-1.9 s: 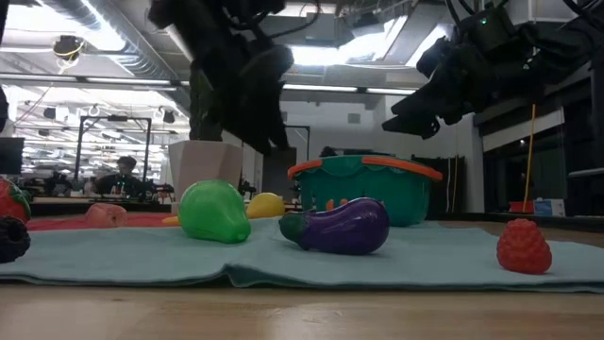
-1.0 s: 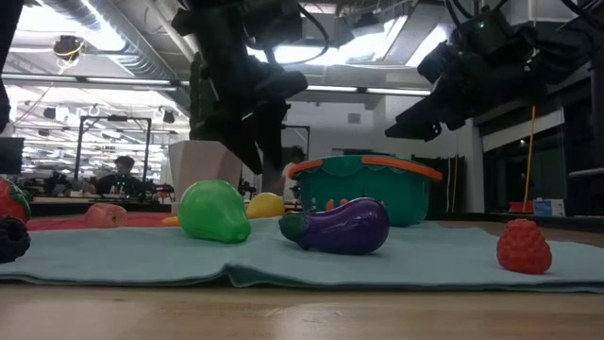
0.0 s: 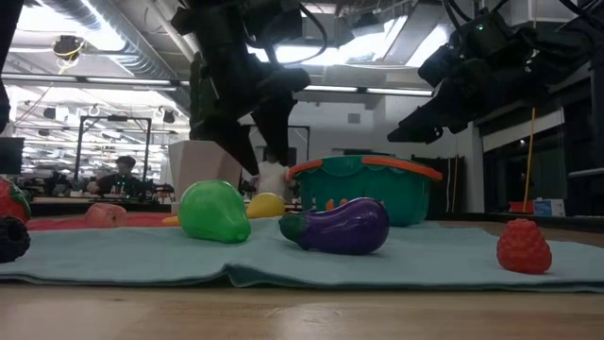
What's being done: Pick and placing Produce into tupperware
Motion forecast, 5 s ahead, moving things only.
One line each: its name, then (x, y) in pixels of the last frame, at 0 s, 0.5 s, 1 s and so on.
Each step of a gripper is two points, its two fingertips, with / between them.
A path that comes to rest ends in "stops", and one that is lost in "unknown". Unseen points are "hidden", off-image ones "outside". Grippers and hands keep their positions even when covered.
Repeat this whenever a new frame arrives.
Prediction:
yellow toy lemon: (265, 208) (265, 208) (265, 208) (265, 208) (264, 208) (264, 206) (269, 190) (261, 141) (239, 127) (237, 121) (240, 108)
robot's left gripper: (256, 175)/(283, 166) (253, 197)/(281, 191) (250, 208)/(278, 204) (254, 216)/(283, 212) (252, 218)/(276, 215) (251, 217)/(272, 215) (264, 204)/(282, 200) (259, 139)/(272, 134) (231, 143)/(241, 134) (240, 124)/(238, 109) (247, 127)/(244, 114)
robot's right gripper: (399, 127)/(387, 138) (399, 128)/(388, 139) (399, 128)/(388, 139) (400, 129)/(388, 140) (400, 129)/(388, 140) (400, 129)/(388, 140) (400, 129)/(388, 140) (400, 128)/(388, 139) (395, 121)/(384, 131) stops

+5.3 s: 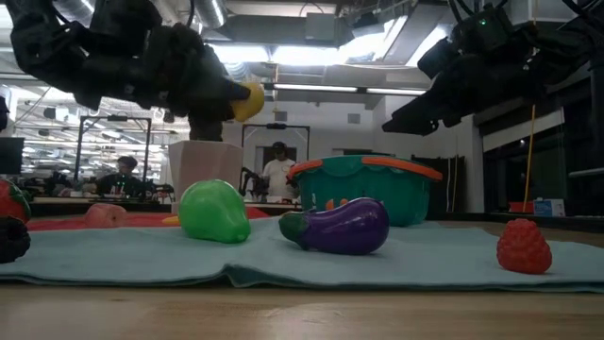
yellow toy lemon: (244, 101) (286, 125) (304, 131) (311, 146) (318, 161) hidden (324, 205) stops
robot's left gripper: (254, 109)/(251, 96) (290, 135)/(294, 127) (306, 136)/(311, 132) (319, 142)/(322, 141) (325, 164)/(327, 167) (315, 170)/(315, 173) (321, 160)/(319, 166) (320, 103)/(311, 95) (283, 89)/(273, 82) (230, 83)/(224, 76) (209, 88)/(199, 79)
robot's right gripper: (392, 117)/(382, 128) (382, 115)/(380, 126) (389, 91)/(390, 103) (393, 103)/(395, 113) (391, 99)/(394, 109) (387, 79)/(391, 91) (386, 75)/(392, 87) (383, 86)/(386, 97) (373, 91)/(377, 102) (370, 89)/(371, 104) (377, 64)/(383, 85)

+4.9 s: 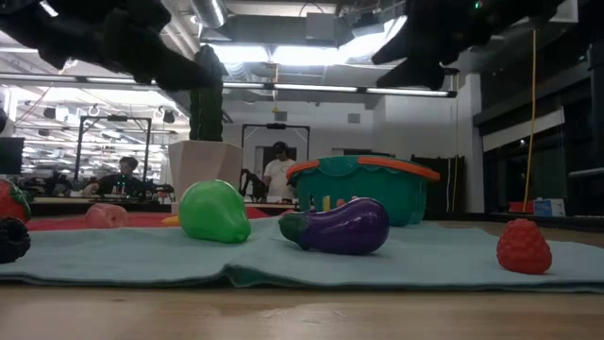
robot's left gripper: (213, 83)/(204, 74) (197, 97)/(184, 87) (187, 104)/(168, 95) (180, 114)/(158, 106) (178, 117)/(157, 109) (176, 120)/(155, 112) (175, 123)/(153, 115) stops
robot's right gripper: (374, 63)/(377, 85) (352, 71)/(368, 93) (305, 81)/(333, 98) (312, 116)/(345, 131) (325, 158)/(360, 167) (326, 183)/(363, 191) (331, 202)/(367, 207) (326, 222)/(363, 225) (330, 231)/(359, 233) (337, 232)/(356, 233) (338, 210)/(357, 211)

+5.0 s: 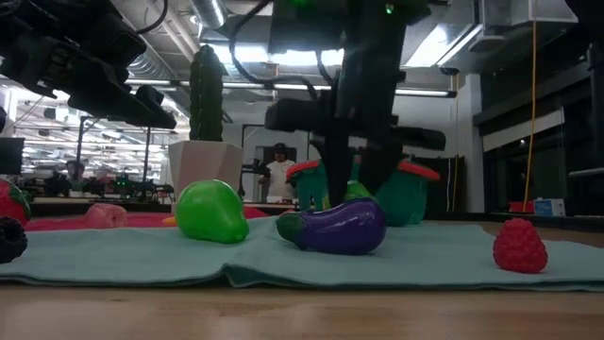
long green toy vegetable: (351, 196) (358, 157) (364, 117) (379, 106) (400, 116) (406, 100) (397, 110) (391, 130) (389, 151) hidden hidden
robot's left gripper: (173, 125)/(151, 117) (173, 125)/(151, 118) (175, 123)/(153, 115) (176, 120)/(155, 111) (186, 102)/(166, 92) (188, 97)/(169, 86) (189, 96)/(170, 85) (189, 99)/(171, 90) (183, 116)/(164, 109) stops
robot's right gripper: (338, 210)/(357, 211) (345, 181)/(361, 180) (338, 130)/(352, 132) (380, 121)/(391, 123) (390, 122)/(395, 130) (402, 93)/(401, 101) (391, 119)/(395, 125) (384, 135)/(390, 137) (387, 170)/(394, 170) (395, 179)/(402, 178) (389, 177)/(397, 177)

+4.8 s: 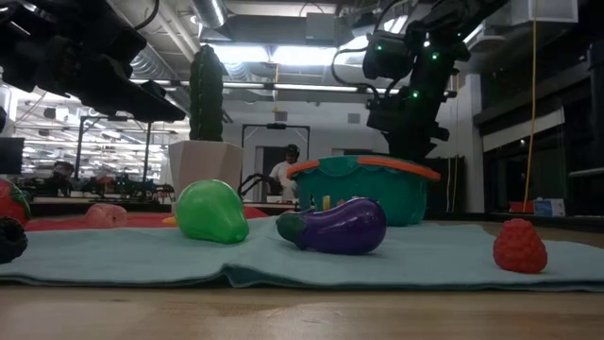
robot's left gripper: (183, 116)/(164, 109) (183, 116)/(164, 109) (184, 114)/(165, 107) (185, 106)/(169, 96) (179, 108)/(159, 97) (179, 107)/(160, 95) (175, 111)/(153, 98) (203, 118)/(189, 110) (216, 141)/(203, 136) (211, 160)/(198, 156) (198, 204)/(187, 207)
robot's right gripper: (392, 178)/(400, 177) (389, 177)/(397, 177) (380, 136)/(388, 137) (350, 104)/(352, 110) (350, 92)/(349, 100) (347, 107)/(346, 115) (342, 89)/(339, 99) (337, 99)/(337, 106) (336, 106)/(337, 112) (342, 116)/(342, 122) (343, 119)/(344, 124)

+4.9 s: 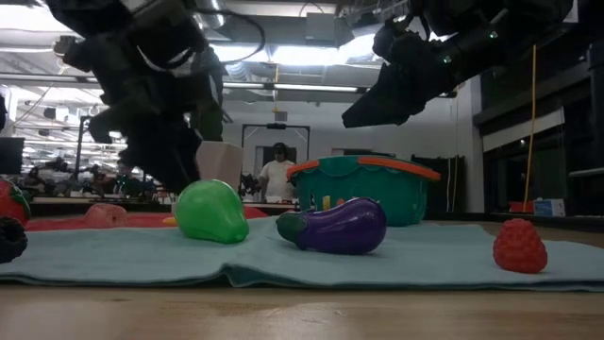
slender yellow toy corn: (185, 221) (185, 221) hidden hidden hidden hidden hidden hidden (182, 113) (186, 90) (208, 85)
robot's left gripper: (201, 198)/(189, 200) (193, 210)/(178, 213) (184, 221)/(173, 224) (183, 222)/(175, 224) (180, 223)/(178, 223) (181, 222)/(181, 222) (189, 204)/(189, 204) (176, 151)/(176, 151) (169, 130)/(169, 130) (173, 106)/(173, 106) (204, 88)/(204, 88)
robot's right gripper: (343, 119)/(344, 124) (344, 121)/(345, 126) (344, 121)/(345, 126) (344, 121)/(345, 126) (344, 121)/(345, 126) (344, 121)/(345, 126) (345, 124)/(346, 128) (346, 124)/(346, 129) (347, 126)/(347, 130) (353, 112)/(352, 120) (398, 89)/(398, 98)

